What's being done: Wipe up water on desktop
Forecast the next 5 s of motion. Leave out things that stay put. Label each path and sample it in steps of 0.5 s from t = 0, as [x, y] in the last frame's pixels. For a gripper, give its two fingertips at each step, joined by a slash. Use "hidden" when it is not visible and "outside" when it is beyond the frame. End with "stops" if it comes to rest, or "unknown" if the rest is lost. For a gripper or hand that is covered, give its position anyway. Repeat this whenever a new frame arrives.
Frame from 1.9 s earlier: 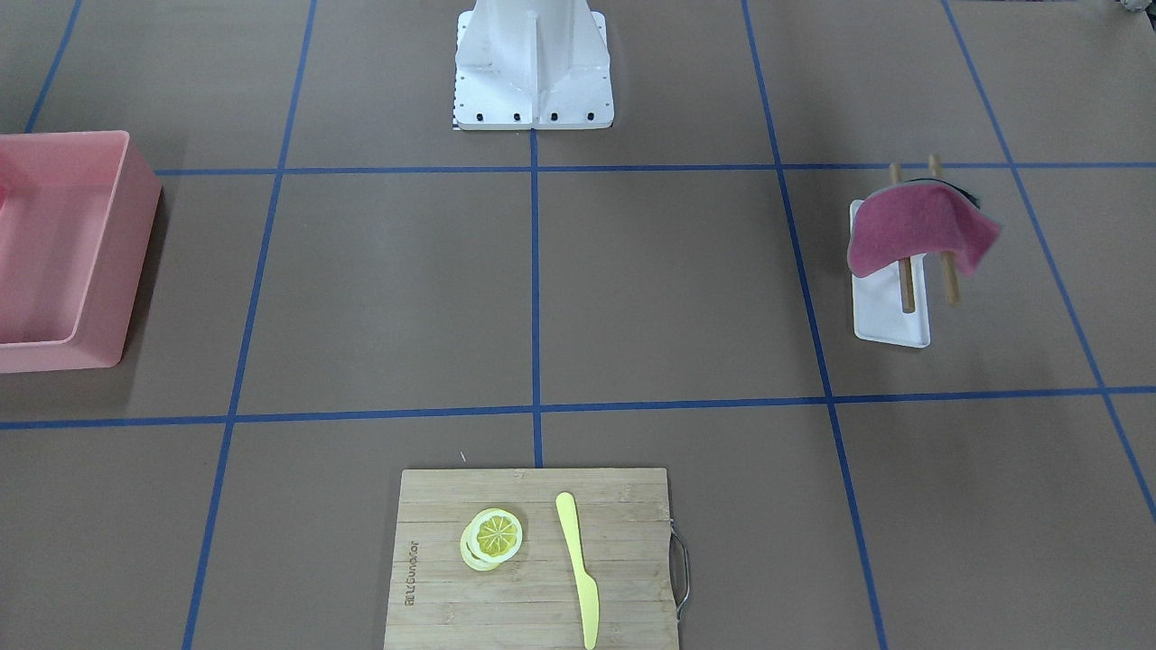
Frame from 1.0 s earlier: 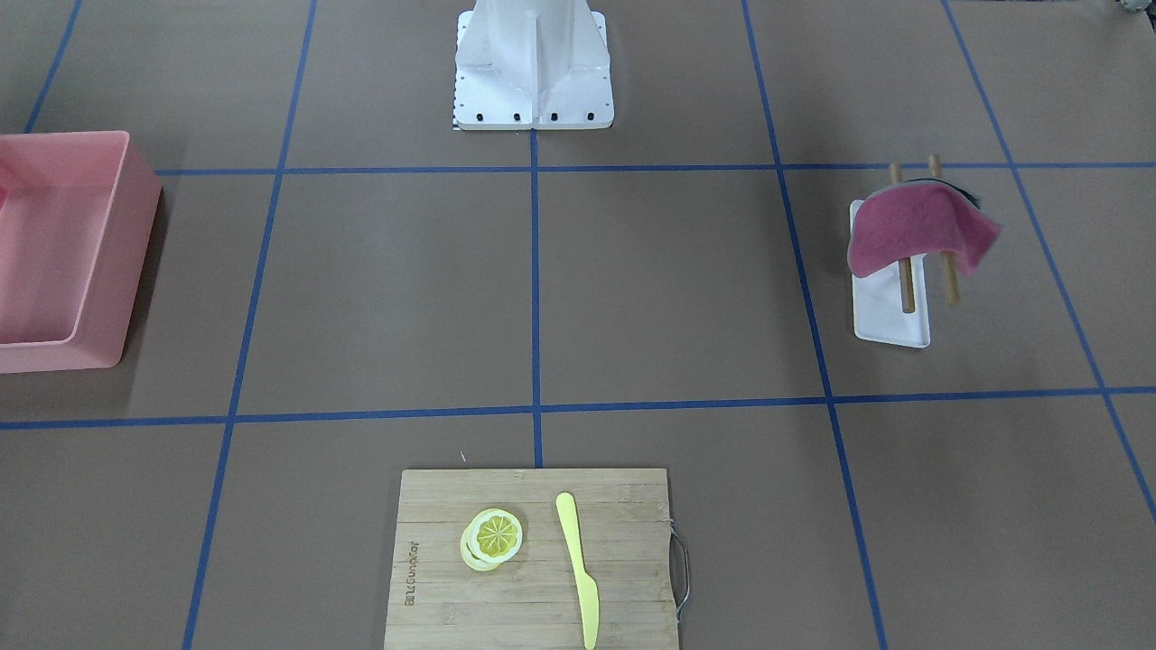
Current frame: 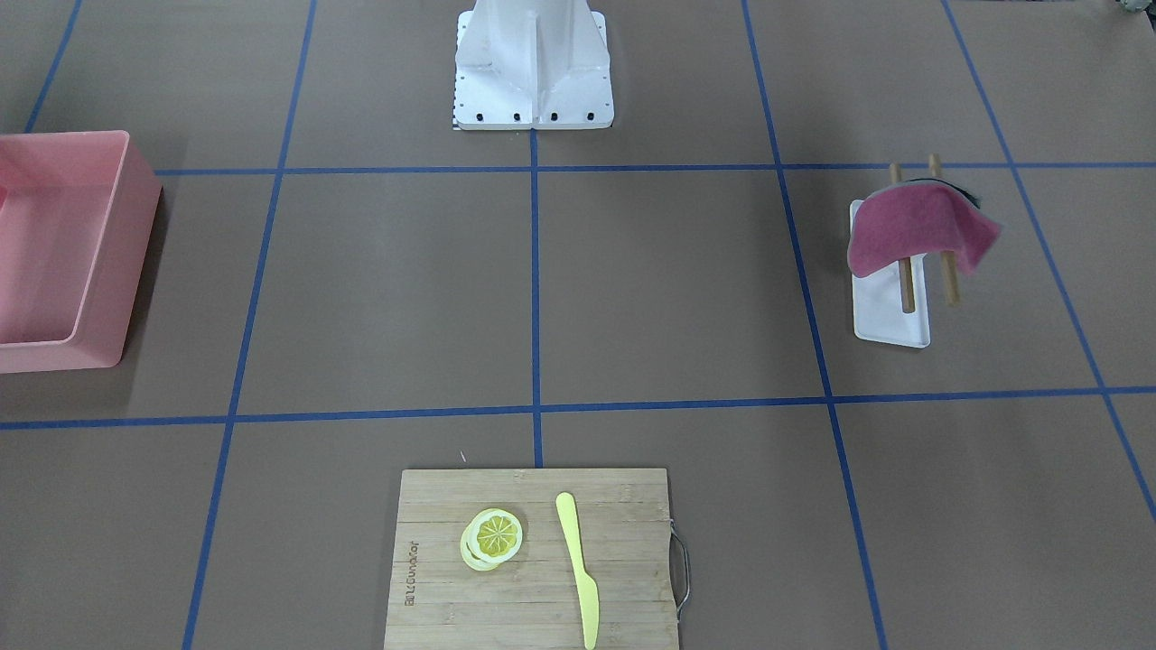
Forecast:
robot's left gripper: outside outside outside [1129, 253]/[1067, 229] [1021, 257]/[971, 234] [967, 262]/[934, 247] [954, 258]/[943, 253] [961, 258]/[950, 253] [973, 261]/[955, 252] stops
robot's right gripper: outside outside outside outside [58, 234]/outside stops

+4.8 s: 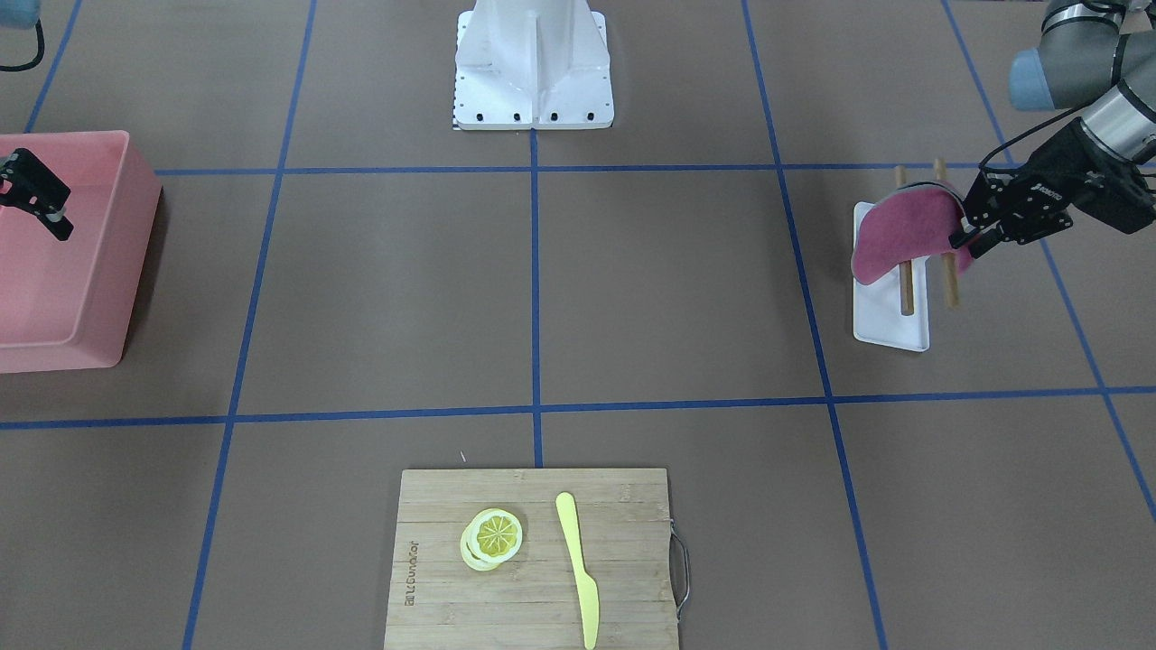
pink and grey cloth: [910, 229] [910, 229] [911, 229] [912, 230] [916, 234] [898, 256] [856, 280] [802, 279] [730, 243] [659, 206] [587, 191]
robot's left gripper: [984, 262]/[964, 253] [979, 261]/[962, 254] [975, 262]/[962, 256] [972, 263]/[960, 257] [968, 257]/[967, 257] [963, 270]/[963, 270] [927, 293]/[927, 293] [836, 280]/[836, 280] [701, 221]/[701, 221] [635, 174]/[634, 174] [641, 176]/[632, 178]
robot's right gripper: [66, 236]/outside [66, 236]/outside [67, 237]/outside [67, 237]/outside [71, 237]/outside [145, 249]/[61, 264] [358, 235]/[280, 269] [515, 189]/[450, 220] [600, 188]/[540, 214] [612, 199]/[563, 220] [582, 215]/[575, 218]

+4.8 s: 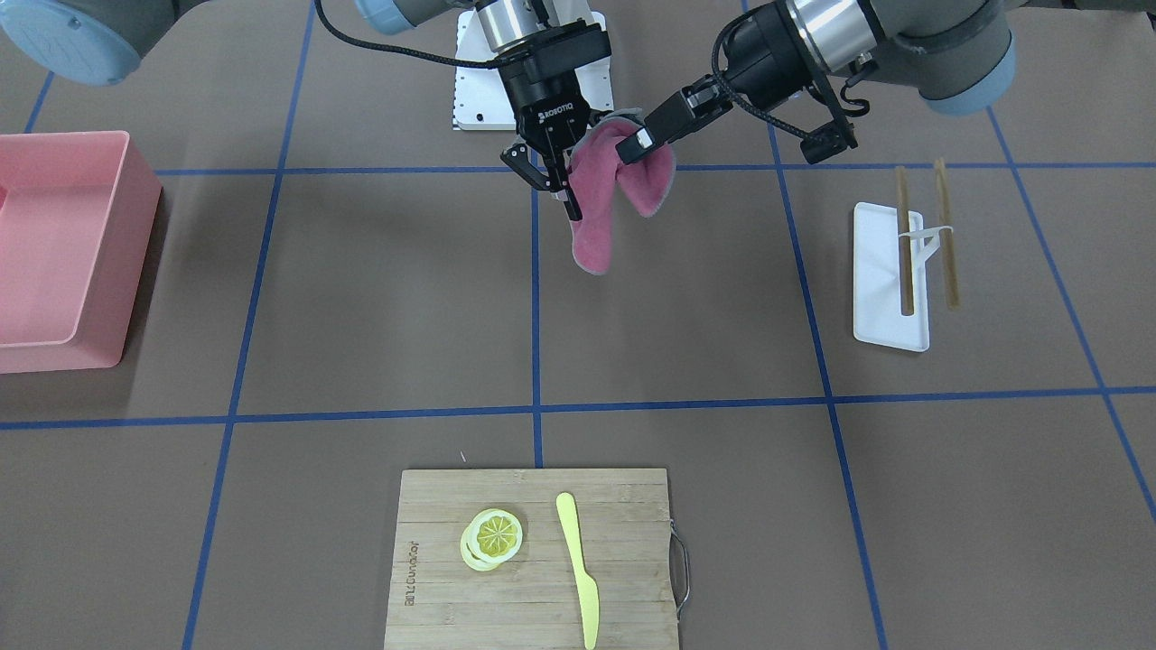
pink and grey cloth: [616, 184] [543, 201] [470, 219] [397, 236] [323, 256] [336, 271] [404, 283] [472, 295] [464, 296] [402, 289] [340, 283]
robot's left gripper: [632, 174]/[630, 174] [699, 197]/[681, 199] [918, 251]/[884, 247] [1135, 270]/[1075, 260] outside/[1151, 267] outside outside outside outside outside outside
robot's right gripper: [596, 211]/[576, 220] [558, 213]/[555, 214] [483, 223]/[480, 224] [377, 242]/[374, 242] [293, 244]/[290, 244] [260, 263]/[257, 263] [309, 292]/[306, 291] [482, 284]/[479, 283] [495, 274]/[493, 273] [294, 255]/[291, 254] [283, 256]/[280, 256]

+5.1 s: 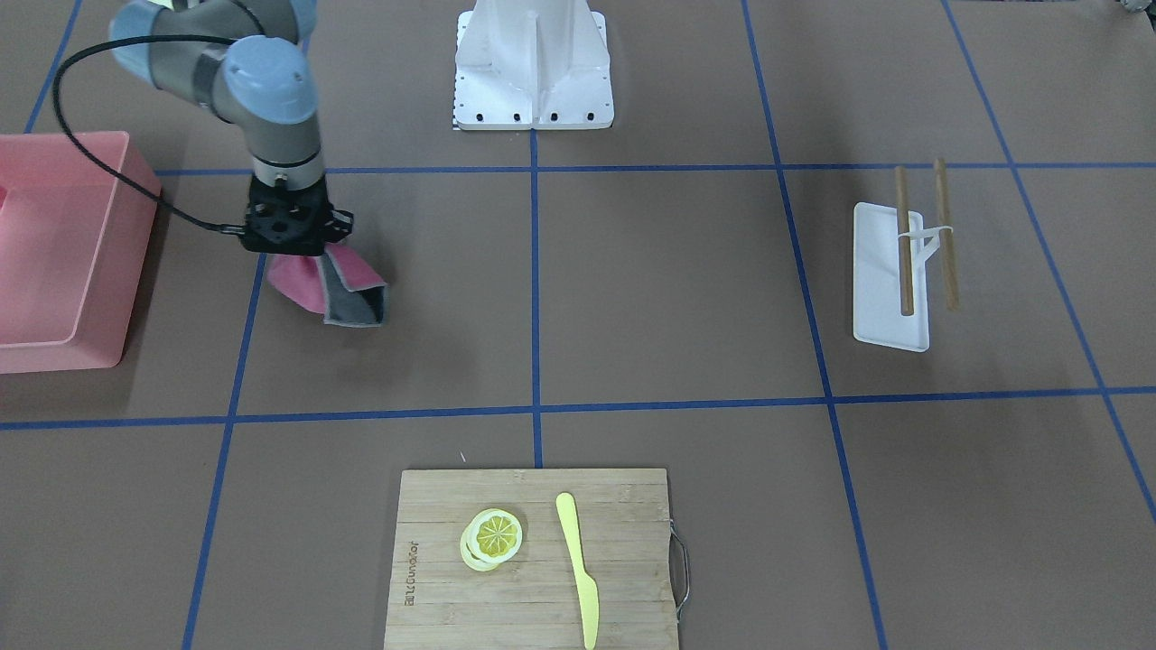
pink and grey cloth: [331, 282] [390, 248] [427, 215] [207, 188] [23, 171] [28, 205] [32, 231] stops
robot's right gripper: [313, 257]/[310, 257] [497, 233]/[494, 232] [418, 196]/[415, 196] [163, 185]/[159, 185] outside outside outside outside outside outside outside

